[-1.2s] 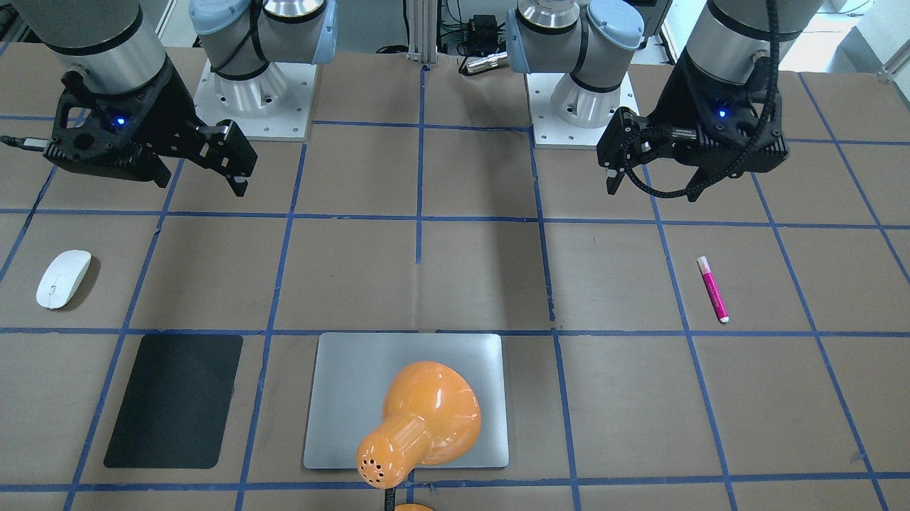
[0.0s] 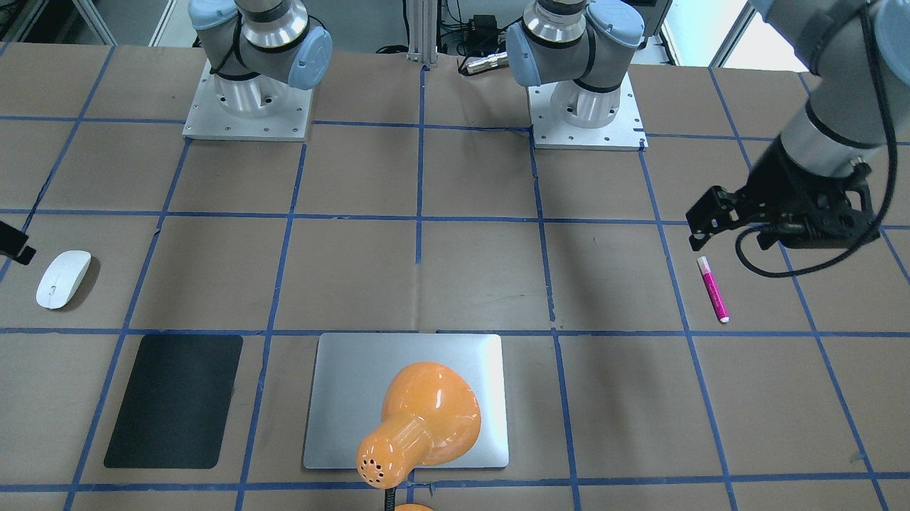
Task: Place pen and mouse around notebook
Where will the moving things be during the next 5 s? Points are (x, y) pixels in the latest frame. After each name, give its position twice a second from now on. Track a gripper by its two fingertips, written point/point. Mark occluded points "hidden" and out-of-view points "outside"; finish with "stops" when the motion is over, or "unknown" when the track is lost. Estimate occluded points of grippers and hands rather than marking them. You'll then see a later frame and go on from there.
white computer mouse: (64, 278) (64, 278) (64, 278) (64, 278) (64, 278) (94, 320) (126, 365) (154, 400) (162, 400) (169, 399) (173, 399)
pink pen: (712, 288) (712, 288) (712, 288) (712, 288) (712, 288) (665, 279) (614, 270) (562, 264) (508, 268) (455, 273) (423, 277)
robot's left gripper: (760, 246)/(699, 248) (776, 277)/(728, 281) (747, 290)/(702, 290) (730, 290)/(696, 291) (713, 290)/(705, 290) (711, 281)/(703, 282) (654, 265)/(647, 269) (553, 259)/(548, 265) (476, 252)/(474, 260) (434, 265)/(434, 274) (423, 274)/(423, 283)
robot's right gripper: (26, 259)/outside (30, 299)/outside (70, 293)/(20, 288) (83, 286)/(35, 281) (86, 283)/(54, 280) (82, 308)/(47, 306) (145, 376)/(107, 376) (179, 404)/(144, 402) (192, 403)/(157, 401) (191, 400)/(137, 397) (171, 344)/(110, 339)

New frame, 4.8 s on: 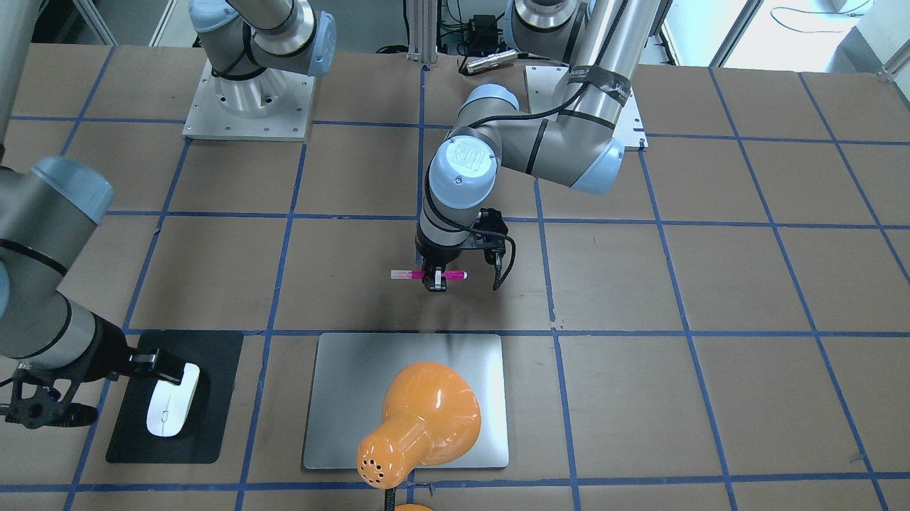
robot's left gripper: (428, 272)/(428, 281) (419, 277)/(419, 285) (418, 272)/(417, 293) (450, 261)/(439, 306) (554, 239)/(524, 275) (593, 205)/(543, 220) (641, 179)/(578, 182) (659, 188)/(590, 180) (661, 190)/(592, 182) (662, 196)/(593, 194) (671, 201)/(602, 199)
robot's right gripper: (181, 379)/(124, 375) (161, 307)/(97, 299) (208, 252)/(137, 238) (229, 214)/(153, 202) (234, 201)/(160, 189) stops

